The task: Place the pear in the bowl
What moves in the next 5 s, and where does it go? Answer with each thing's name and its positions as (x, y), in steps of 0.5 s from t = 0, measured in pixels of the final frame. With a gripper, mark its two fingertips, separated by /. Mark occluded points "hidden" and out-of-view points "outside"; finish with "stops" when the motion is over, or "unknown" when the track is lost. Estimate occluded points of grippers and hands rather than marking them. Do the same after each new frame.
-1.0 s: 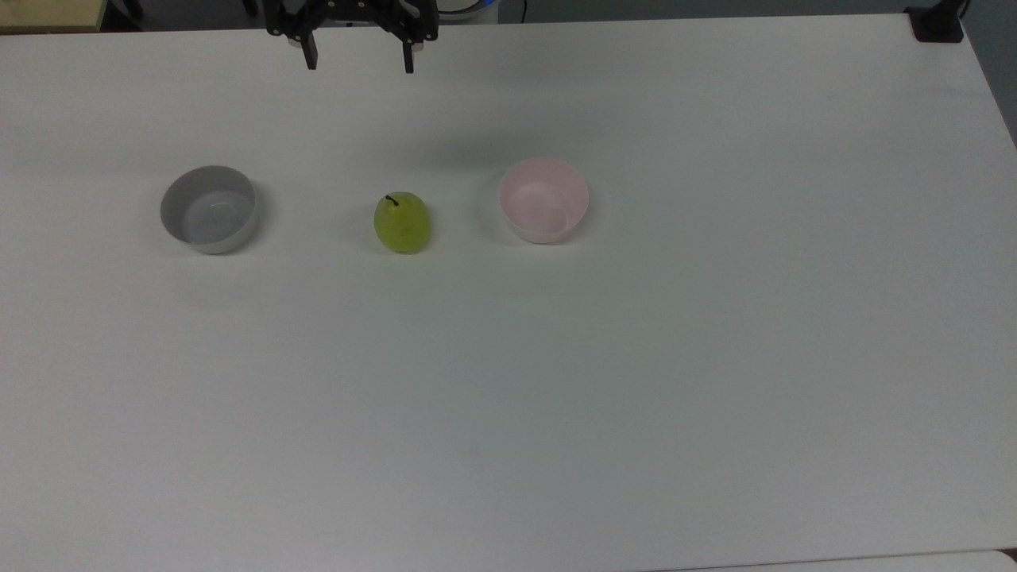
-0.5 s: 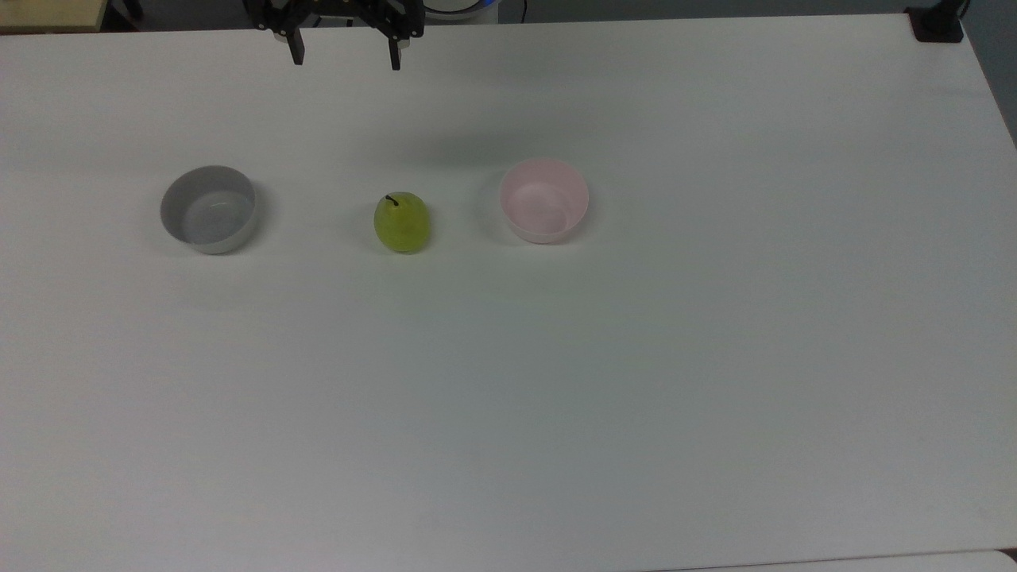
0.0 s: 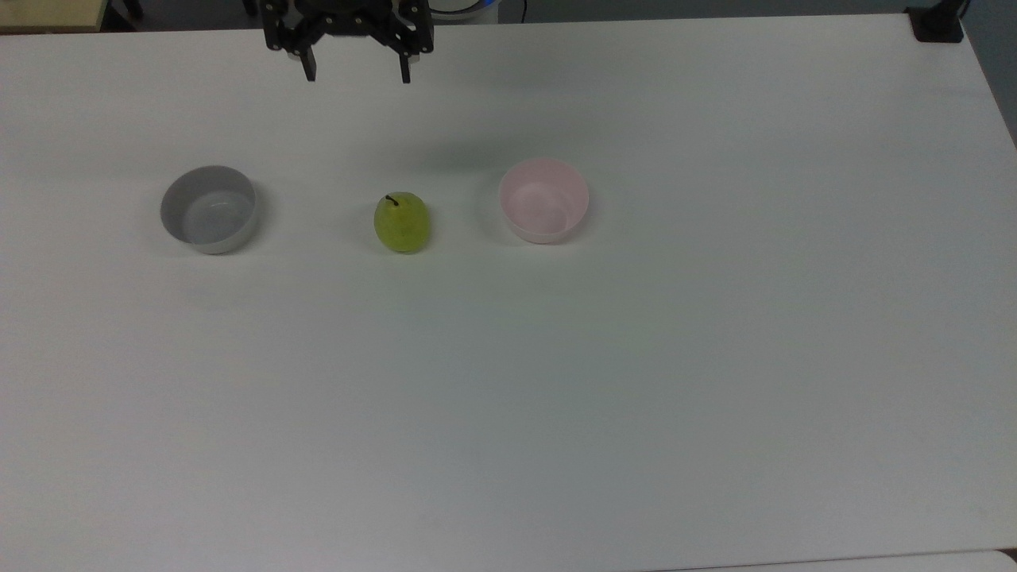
green pear: (402, 222) (402, 222) (402, 222) (402, 222) (405, 224) (379, 191) (400, 163) (493, 148) (542, 166) (554, 193) (550, 196)
gripper: (317, 75)/(402, 76) (360, 161)/(433, 155) (365, 188)/(433, 178) (369, 211)/(434, 200) (380, 214)/(427, 206) (361, 198)/(412, 191) (330, 146)/(388, 140) (477, 140)/(530, 128) (517, 161)/(564, 146) (532, 187)/(574, 172) (523, 190)/(583, 170)

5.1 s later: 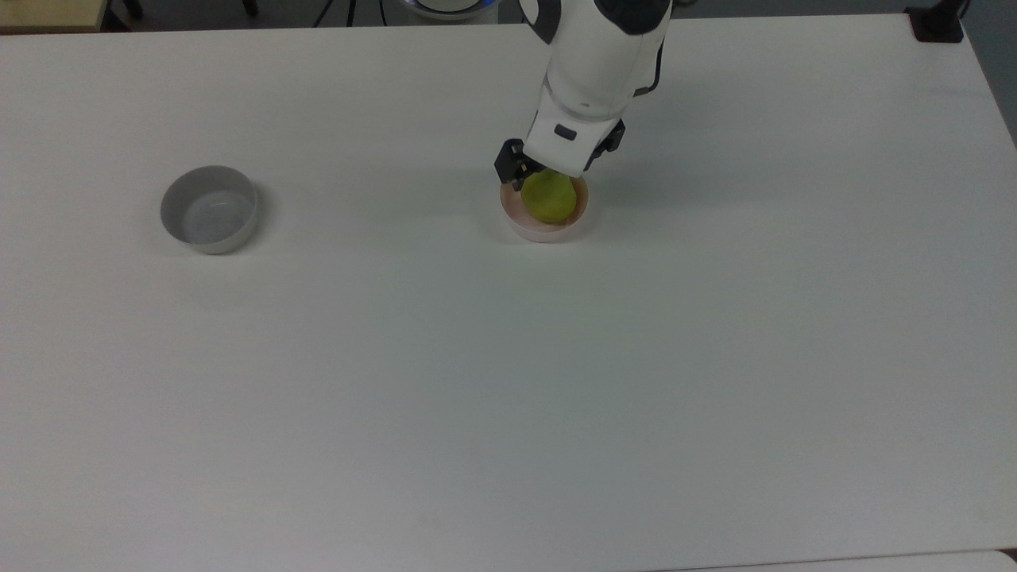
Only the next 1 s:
gripper: (520, 183)/(583, 165) (463, 100)/(543, 92) (315, 76)/(400, 85)

